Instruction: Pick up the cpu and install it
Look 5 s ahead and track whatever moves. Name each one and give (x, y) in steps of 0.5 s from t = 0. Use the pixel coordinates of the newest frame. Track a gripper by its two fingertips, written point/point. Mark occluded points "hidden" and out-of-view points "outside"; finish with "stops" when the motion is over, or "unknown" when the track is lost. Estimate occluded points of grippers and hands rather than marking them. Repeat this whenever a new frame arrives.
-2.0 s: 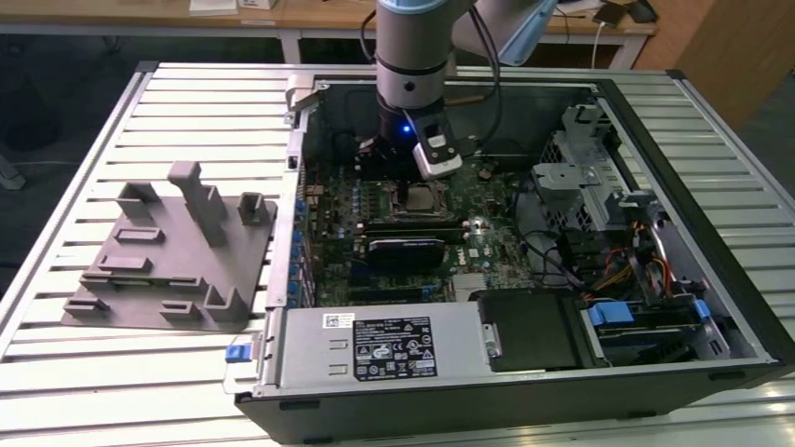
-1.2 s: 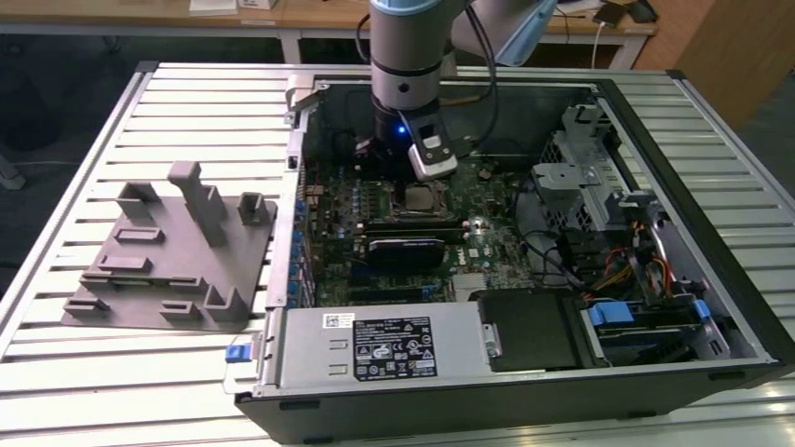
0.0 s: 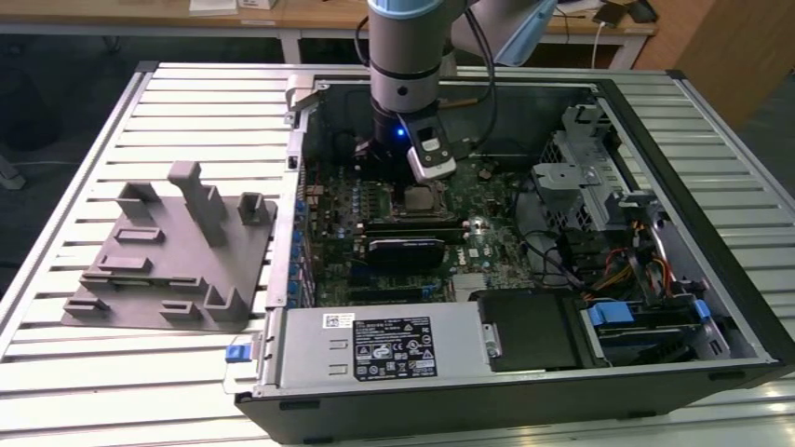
gripper: (399, 202)/(399, 202) (399, 202)/(399, 202) (399, 202)/(398, 202) (399, 202)/(398, 202) (399, 201)/(398, 201) (399, 199)/(399, 199) (399, 196)/(399, 195) (400, 192)/(399, 192) (400, 191)/(400, 191) (406, 191)/(405, 191) (416, 190)/(416, 190)

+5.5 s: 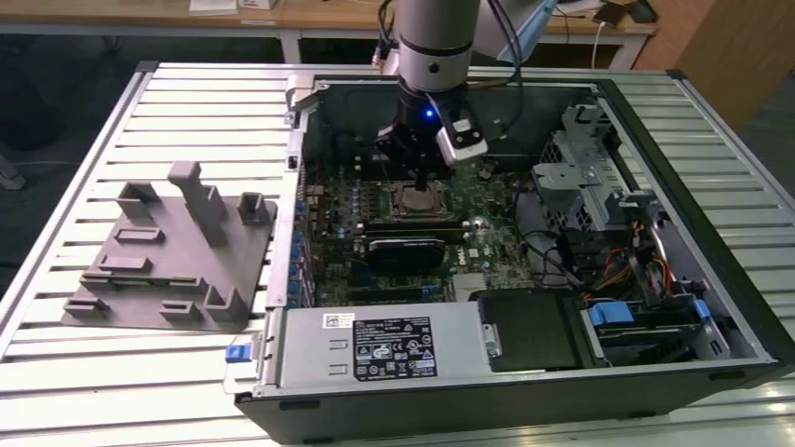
gripper: (420, 190)/(420, 190) (421, 185)/(421, 185) (421, 183)/(421, 183) (422, 182)/(421, 182) (422, 182)/(421, 182) (420, 182)/(420, 182) (412, 182)/(412, 182) (403, 182)/(402, 182) (394, 182)/(394, 182) (386, 183)/(385, 183) (378, 183)/(378, 183)

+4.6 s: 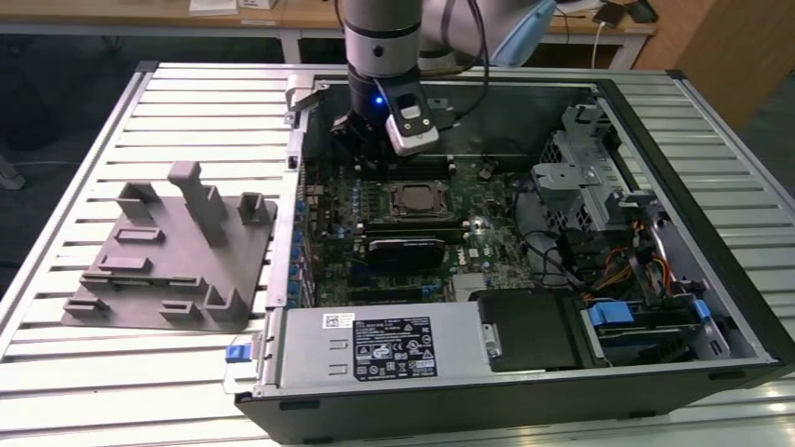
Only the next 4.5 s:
gripper: (384, 183)/(384, 183) (377, 183)/(376, 183) (372, 181)/(372, 181) (371, 177)/(371, 177) (372, 172)/(371, 172) (371, 166)/(371, 166) (369, 163)/(368, 163) (368, 158)/(368, 158) (369, 157)/(369, 157) (377, 157)/(377, 157)

